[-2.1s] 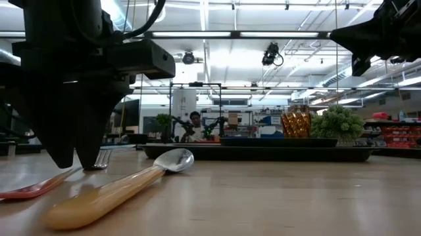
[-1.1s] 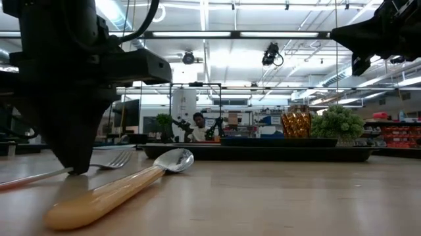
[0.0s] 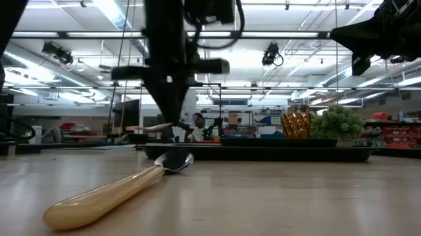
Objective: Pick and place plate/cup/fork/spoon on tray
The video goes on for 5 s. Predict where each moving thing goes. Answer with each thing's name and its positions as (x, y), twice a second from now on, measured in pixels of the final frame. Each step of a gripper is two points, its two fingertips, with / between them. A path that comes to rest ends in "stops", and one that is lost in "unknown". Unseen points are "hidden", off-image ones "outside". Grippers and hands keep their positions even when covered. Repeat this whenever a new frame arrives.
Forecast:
red-handled fork: (160, 127) (187, 134) hidden hidden hidden hidden hidden hidden hidden hidden hidden
wooden-handled spoon: (118, 190) (118, 190) (118, 190) (118, 190) (118, 190) (118, 190) (118, 190) (118, 190) (103, 189) (94, 188) (119, 155)
left gripper: (171, 125)/(176, 125) (187, 133)/(191, 133) (188, 130)/(193, 129) (189, 127)/(195, 126) (190, 123)/(199, 121) (191, 118)/(206, 114) (192, 112)/(214, 106) (169, 129)/(193, 126) (143, 159)/(168, 163) (139, 171)/(159, 178) (156, 150)/(168, 153)

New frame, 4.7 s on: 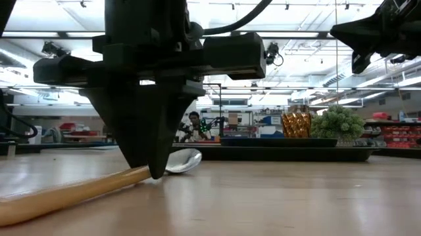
wooden-handled spoon: (95, 187) (136, 134) (190, 113) (201, 135) hidden hidden hidden hidden hidden hidden hidden
left gripper: (141, 172)/(157, 178) (166, 135)/(175, 136) (196, 115)/(201, 115) (200, 137)/(207, 138) (192, 150)/(199, 150) (194, 150)/(202, 150) (194, 149)/(203, 149) (197, 141)/(209, 142) (220, 115)/(227, 116) (252, 77)/(258, 76) (270, 45)/(272, 44)

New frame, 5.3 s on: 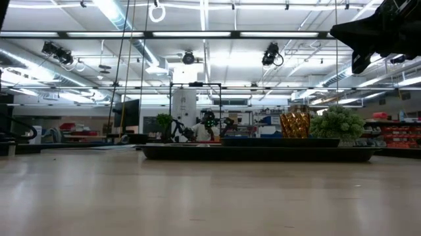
left gripper: outside outside outside outside (132, 0)/(134, 0) (120, 1)/(122, 4) (108, 9)/(110, 13) (101, 20)/(103, 24) (94, 31)/(96, 34) (97, 38)/(98, 42) (99, 46)/(101, 49)

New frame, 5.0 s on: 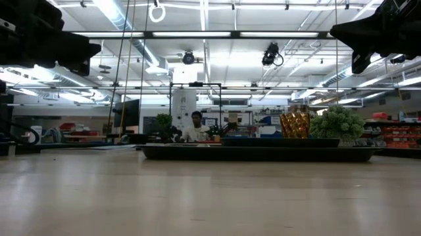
left gripper: (99, 46)/(101, 49) (100, 40)/(104, 47) (101, 35)/(108, 44) (101, 33)/(110, 43) (102, 33)/(110, 43) (100, 32)/(109, 42) (96, 30)/(106, 41) stops
right gripper: (330, 33)/(332, 28) (330, 33)/(332, 28) (330, 33)/(332, 28) (329, 42)/(332, 37) (329, 49)/(332, 44) stops

